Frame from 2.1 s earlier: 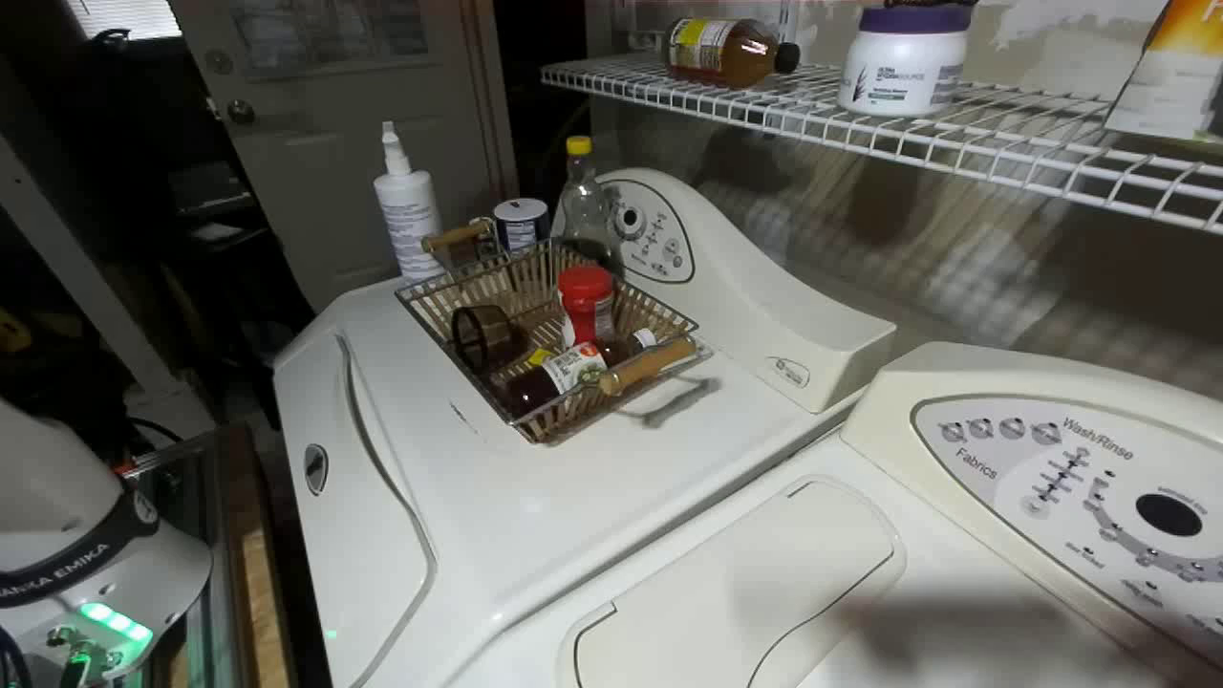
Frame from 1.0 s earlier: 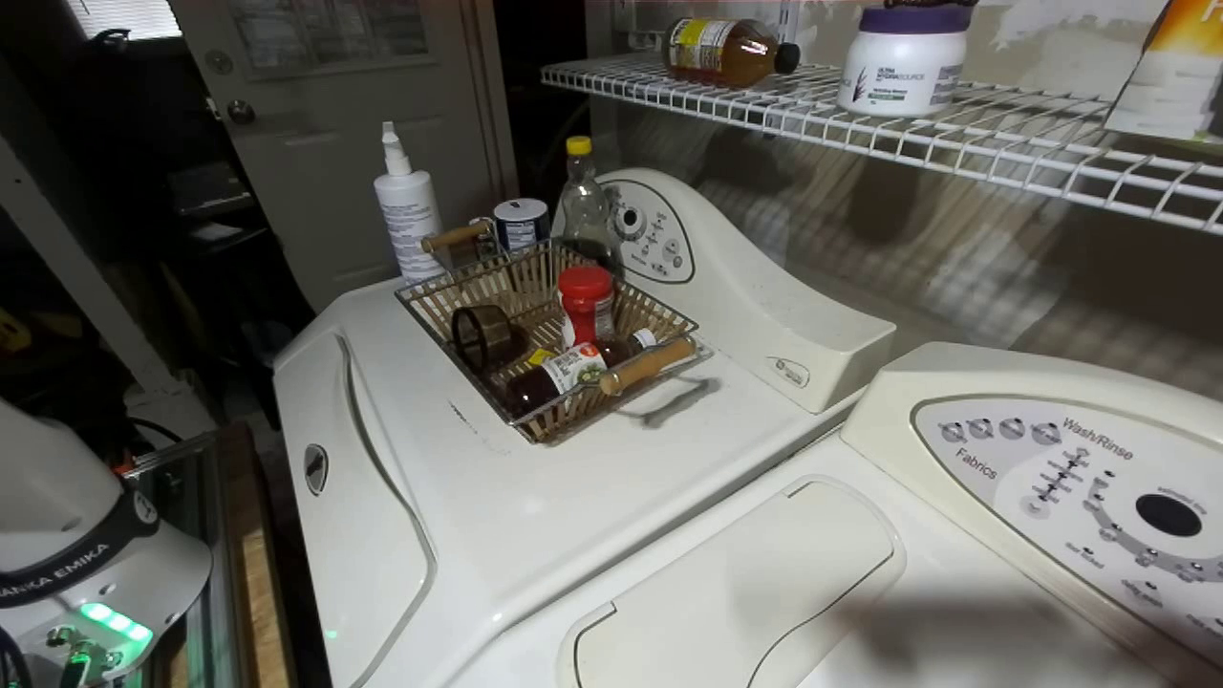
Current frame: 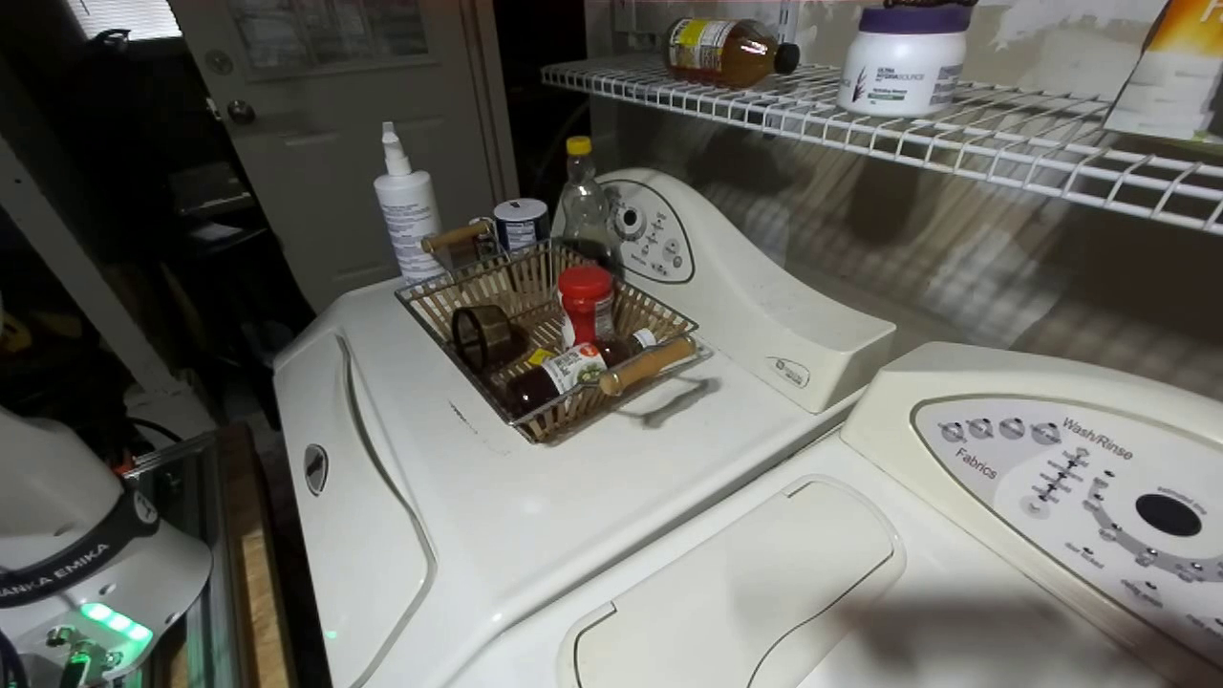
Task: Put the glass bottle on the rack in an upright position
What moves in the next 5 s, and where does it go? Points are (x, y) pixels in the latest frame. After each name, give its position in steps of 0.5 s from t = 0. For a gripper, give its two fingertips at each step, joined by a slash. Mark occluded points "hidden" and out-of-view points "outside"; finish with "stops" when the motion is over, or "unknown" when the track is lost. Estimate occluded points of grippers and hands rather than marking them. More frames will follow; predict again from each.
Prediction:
black robot gripper: outside outside outside (665, 48)/(696, 4) (715, 41)/(749, 2) (738, 51)/(772, 10) (755, 64)/(789, 20) (768, 70)/(798, 29) (775, 69)/(796, 37) (784, 54)/(797, 30) outside

